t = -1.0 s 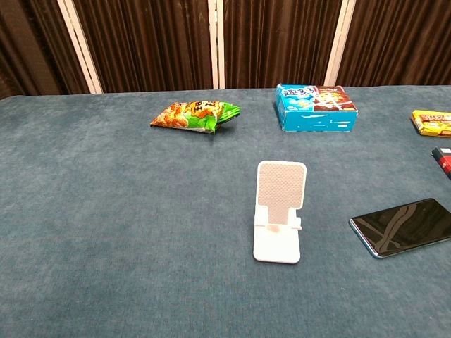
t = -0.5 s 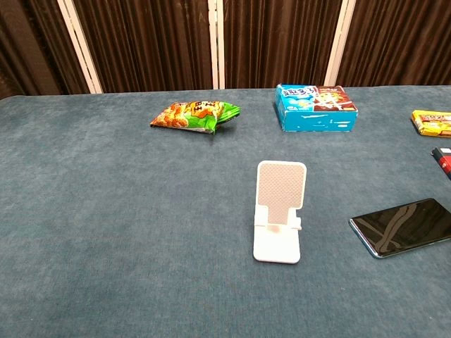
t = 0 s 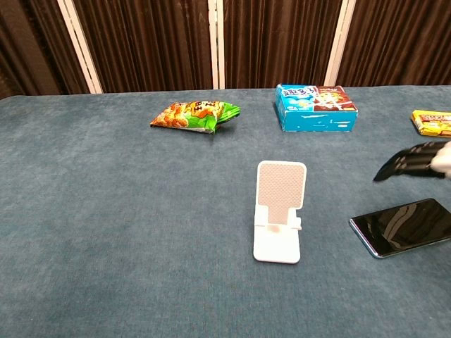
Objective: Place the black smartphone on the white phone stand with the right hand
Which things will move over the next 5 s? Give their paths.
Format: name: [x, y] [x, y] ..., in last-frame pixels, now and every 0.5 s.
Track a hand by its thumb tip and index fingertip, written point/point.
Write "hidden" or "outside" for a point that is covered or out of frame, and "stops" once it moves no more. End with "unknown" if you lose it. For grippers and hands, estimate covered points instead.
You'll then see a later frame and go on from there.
black smartphone: [406, 227] [406, 227] [405, 225] [407, 209] [420, 150] [397, 87] [327, 116] [300, 143] [292, 153] [289, 163] [287, 166]
white and black five-fingered robot hand: [450, 224]/[374, 180] [440, 246]/[364, 208] [436, 244]/[366, 212] [436, 227]/[370, 197] [448, 170]/[380, 142] [421, 113]/[359, 88] [346, 146]/[287, 135] [318, 172]/[255, 166] [312, 180]/[249, 179] [310, 188]/[246, 190] [309, 192]/[243, 194]

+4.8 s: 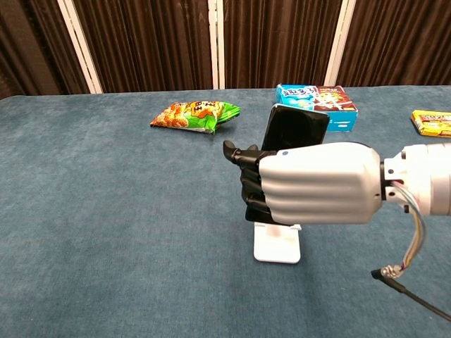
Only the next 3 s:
white and black five-fingered robot hand: [309, 192]/[243, 193] [310, 193]/[242, 196] [317, 192]/[252, 194] [326, 184]/[245, 178] [359, 147]/[262, 124] [402, 97]/[295, 56] outside

